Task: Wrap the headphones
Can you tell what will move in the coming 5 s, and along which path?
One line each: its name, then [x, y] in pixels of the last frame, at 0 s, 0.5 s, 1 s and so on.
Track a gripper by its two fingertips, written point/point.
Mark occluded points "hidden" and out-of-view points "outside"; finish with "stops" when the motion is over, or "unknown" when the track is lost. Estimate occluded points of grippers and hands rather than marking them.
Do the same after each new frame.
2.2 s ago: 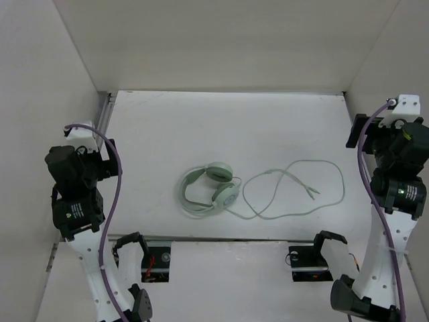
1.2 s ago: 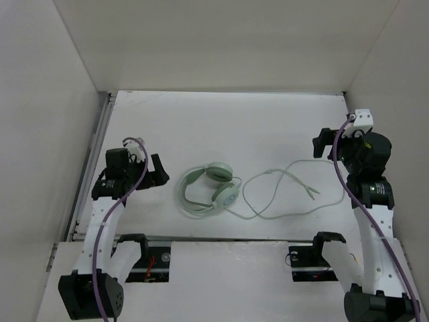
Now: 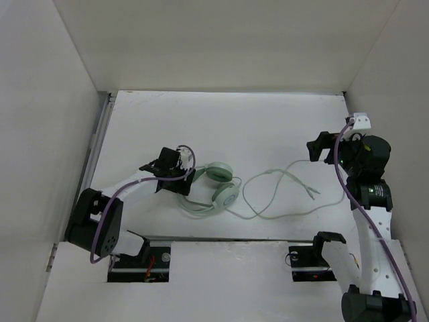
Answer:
mint green wired headphones: [208, 189] [208, 188] [212, 159] [212, 115] [197, 94] [183, 74] [169, 63] [175, 77] [176, 95] [181, 98] [196, 112]
robot's left gripper: [173, 185]/[188, 191] [182, 182]/[184, 182] [187, 139]/[189, 140] [181, 102]/[183, 103] [160, 78]/[162, 79] [137, 61]/[140, 61] [123, 56]/[125, 55] [136, 86]/[138, 85] [137, 100]/[140, 99] [138, 100]/[140, 99] [164, 113]/[166, 114]
robot's right gripper: [308, 142]/[332, 141] [312, 140]/[337, 139] [296, 145]/[320, 136] [258, 150]/[275, 128] [228, 140]/[245, 119] [214, 129]/[229, 114] [214, 161]/[218, 154] [246, 127]/[251, 119] [293, 80]/[296, 71] [254, 123]/[253, 114] [232, 101]/[231, 95]

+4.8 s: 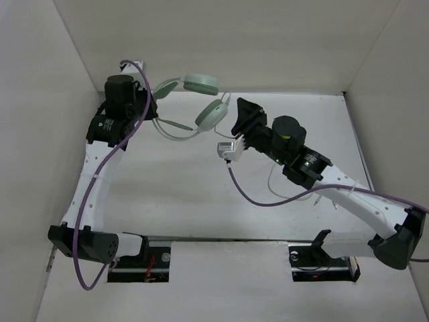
mint green wired headphones: [191, 105] [208, 129] [214, 134] [225, 149] [234, 155] [239, 155] [245, 151] [249, 142] [247, 120] [246, 94] [240, 85]
robot's left gripper: [153, 105]/[156, 105] [176, 121]/[179, 121] [185, 124]/[188, 124] [196, 133]/[198, 134] [207, 133]/[209, 134] [212, 131]/[214, 133] [219, 132]/[221, 134] [220, 124]/[222, 125] [218, 101]/[220, 102] [219, 80]/[221, 80] [215, 74]/[216, 74]
robot's right gripper: [239, 107]/[237, 100] [226, 93]/[225, 87] [219, 99]/[218, 93] [240, 85]/[240, 78] [243, 94]/[245, 85] [249, 104]/[253, 93] [246, 107]/[250, 96] [244, 113]/[249, 103] [247, 111]/[254, 100] [245, 122]/[250, 113] [232, 116]/[238, 109]

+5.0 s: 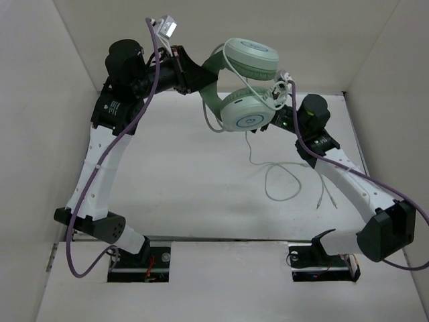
mint green wired headphones: [241, 86] [217, 58] [196, 43] [184, 53] [193, 76] [207, 108] [216, 126] [226, 132] [231, 113] [218, 77] [192, 51]
robot's left gripper: [215, 74]/[216, 74] [187, 55]/[189, 55] [158, 44]/[160, 43] [143, 56]/[145, 55] [145, 67]/[148, 67] [172, 103]/[175, 104] [183, 111]/[185, 112] [194, 116]/[197, 117] [194, 81]/[197, 83] [181, 61]/[183, 61] [141, 45]/[144, 44]
robot's right gripper: [232, 116]/[238, 109] [210, 148]/[214, 140] [205, 164]/[205, 162] [214, 154]/[214, 154] [206, 135]/[206, 135] [231, 78]/[231, 78] [240, 66]/[240, 64] [246, 74]/[247, 72] [238, 97]/[239, 96] [220, 154]/[220, 153] [214, 166]/[213, 165]

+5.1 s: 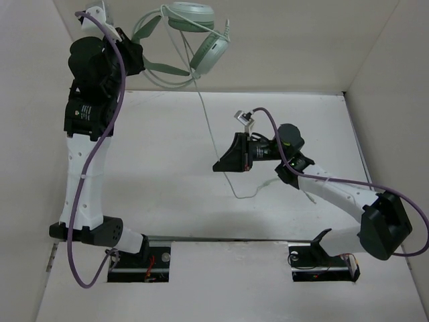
mint green wired headphones: [184, 45] [182, 68] [201, 107] [213, 120] [225, 131] [233, 125] [240, 105] [222, 71] [200, 57] [192, 66] [211, 106]
robot's left gripper: [136, 46]/[139, 45] [133, 64]/[136, 63] [165, 94]/[167, 95] [181, 102]/[184, 104] [193, 106]/[195, 108] [200, 100]/[203, 102] [206, 79]/[208, 80] [183, 56]/[186, 57] [152, 48]/[155, 48] [141, 62]/[144, 62] [175, 100]/[178, 102]
robot's right gripper: [213, 168]/[212, 167] [210, 154]/[210, 153] [219, 118]/[220, 118] [225, 80]/[225, 80] [242, 79]/[243, 77] [242, 89]/[243, 86] [219, 136]/[219, 135] [222, 165]/[222, 164] [217, 170]/[217, 170] [208, 154]/[208, 154] [217, 115]/[217, 115]

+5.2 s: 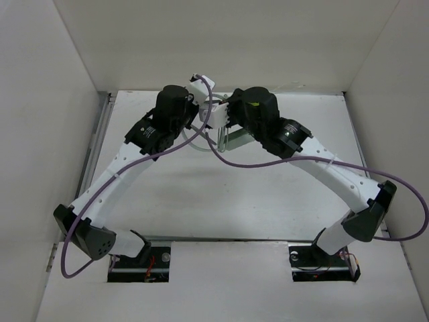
mint green wired headphones: [219, 123] [225, 132] [230, 143] [235, 143] [238, 144] [239, 142] [235, 135] [230, 135] [224, 147] [219, 168] [222, 181]
robot's left gripper: [187, 106]/[189, 108] [196, 111]/[198, 113] [202, 119]/[204, 121] [207, 115]/[210, 117] [208, 115]/[210, 117] [214, 116]/[216, 118] [207, 108]/[209, 110] [201, 108]/[203, 110] [195, 126]/[197, 127] [190, 150]/[192, 151] [193, 163]/[195, 164]
robot's right gripper: [237, 90]/[237, 90] [246, 96]/[246, 93] [248, 106]/[249, 103] [248, 113]/[249, 110] [240, 127]/[241, 125] [249, 126]/[249, 123] [256, 127]/[255, 123] [265, 132]/[264, 129] [283, 121]/[283, 118] [290, 121]/[291, 118] [293, 123]/[294, 120]

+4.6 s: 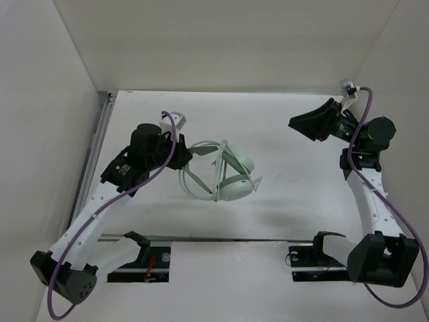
mint green wired headphones: [219, 171] [223, 182] [223, 172] [222, 156] [221, 140] [216, 145] [213, 148] stops
robot's left gripper: [189, 154]/[192, 155] [195, 164]/[197, 165] [198, 160]/[200, 160] [192, 153]/[194, 153] [194, 131]/[196, 131] [192, 129]/[199, 130] [184, 126]/[198, 127] [92, 106]/[126, 104] [82, 169]/[108, 160] [81, 168]/[106, 160] [77, 172]/[102, 164]
robot's right gripper: [290, 122]/[291, 119] [294, 123]/[295, 120] [294, 126]/[296, 123] [293, 132]/[295, 129] [295, 138]/[297, 134] [301, 140]/[303, 136] [302, 139]/[305, 136] [340, 123]/[349, 122] [358, 146]/[386, 151] [361, 150]/[387, 157] [358, 147]/[385, 152]

